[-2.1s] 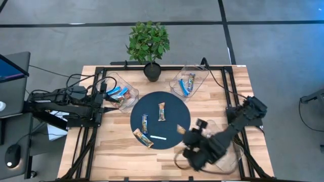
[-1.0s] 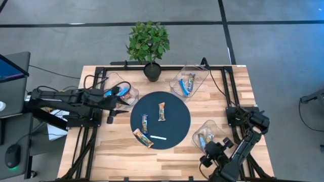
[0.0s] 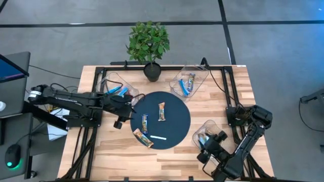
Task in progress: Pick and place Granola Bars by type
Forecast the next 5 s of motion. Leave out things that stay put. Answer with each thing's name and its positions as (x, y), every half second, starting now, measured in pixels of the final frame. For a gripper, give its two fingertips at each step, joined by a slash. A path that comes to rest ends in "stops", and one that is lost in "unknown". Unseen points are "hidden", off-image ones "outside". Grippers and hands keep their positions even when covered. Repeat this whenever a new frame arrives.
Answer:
blue granola bar: (145, 124) hidden hidden hidden hidden (148, 124) (163, 101) (178, 83) (184, 81) (186, 84) (188, 86)
robot's left gripper: (137, 113)/(135, 118) (142, 114)/(139, 118) (145, 119)/(141, 122) (146, 118)/(142, 122) (145, 118)/(143, 120) (146, 117)/(145, 117) (167, 101)/(166, 102) (178, 81)/(178, 82) (184, 78)/(184, 79) (181, 74)/(182, 79) (169, 85)/(168, 92)
robot's right gripper: (199, 139)/(205, 133) (190, 135)/(195, 129) (191, 137)/(195, 131) (191, 137)/(195, 131) (191, 137)/(195, 131) (191, 137)/(195, 132) (191, 137)/(195, 132) (188, 134)/(192, 129) (188, 134)/(192, 129) (189, 135)/(192, 130) (186, 131)/(190, 127)

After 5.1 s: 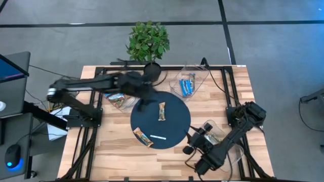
orange granola bar: (143, 137) (143, 137) (143, 137) (143, 137) (143, 137) (143, 137) (142, 136) (141, 135) (171, 131) (196, 138) (203, 140)
robot's left gripper: (161, 92)/(160, 99) (131, 117)/(128, 124) (125, 118)/(123, 125) (123, 121)/(121, 128) stops
robot's right gripper: (185, 129)/(189, 125) (160, 134)/(161, 128) (147, 134)/(147, 127) (141, 138)/(142, 132) (143, 139)/(144, 133) (144, 139)/(146, 133) (144, 137)/(144, 135) (142, 136)/(142, 136) (172, 130)/(172, 130) (201, 144)/(201, 144) (211, 145)/(212, 144)

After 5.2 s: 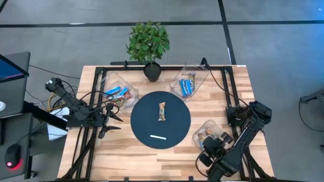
orange granola bar: (161, 112) (161, 112) (161, 112) (161, 112) (161, 112) (161, 112) (159, 112) (157, 112) (168, 122) (178, 132) (191, 145)
robot's right gripper: (209, 145)/(212, 142) (191, 136)/(196, 130) (164, 114)/(169, 109) (161, 108)/(166, 104) (160, 111)/(165, 107) (159, 113)/(165, 109) (160, 113)/(165, 109) (158, 112)/(160, 111) (153, 115)/(154, 114) (174, 128)/(175, 126) (191, 146)/(192, 144)

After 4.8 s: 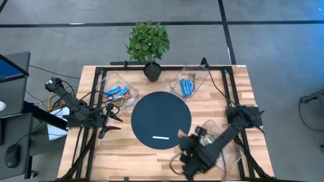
orange granola bar: (185, 138) (201, 155) (207, 151) (205, 145) stops
robot's left gripper: (123, 122)/(121, 129) (123, 122)/(121, 129) (123, 122)/(121, 129) (123, 122)/(121, 129) (122, 125)/(120, 131) (112, 135)/(109, 141) (112, 103)/(114, 111) (117, 90)/(120, 97) (123, 82)/(125, 89) (126, 82)/(128, 88) (127, 89)/(128, 95)
robot's right gripper: (186, 138)/(187, 136) (201, 157)/(202, 155) (206, 151)/(208, 149) (203, 148)/(207, 144) (196, 148)/(201, 142) (186, 146)/(189, 138) (192, 110)/(196, 103) (211, 89)/(215, 84) (206, 96)/(209, 90) (199, 97)/(200, 91) (200, 101)/(200, 95)

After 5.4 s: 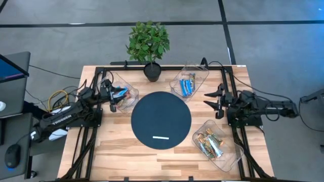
robot's left gripper: (125, 89)/(127, 95) (126, 94)/(127, 100) (127, 98)/(128, 104) (128, 101)/(128, 107) stops
robot's right gripper: (203, 101)/(204, 95) (205, 105)/(204, 99) (202, 105)/(203, 100) (203, 109)/(203, 103) stops

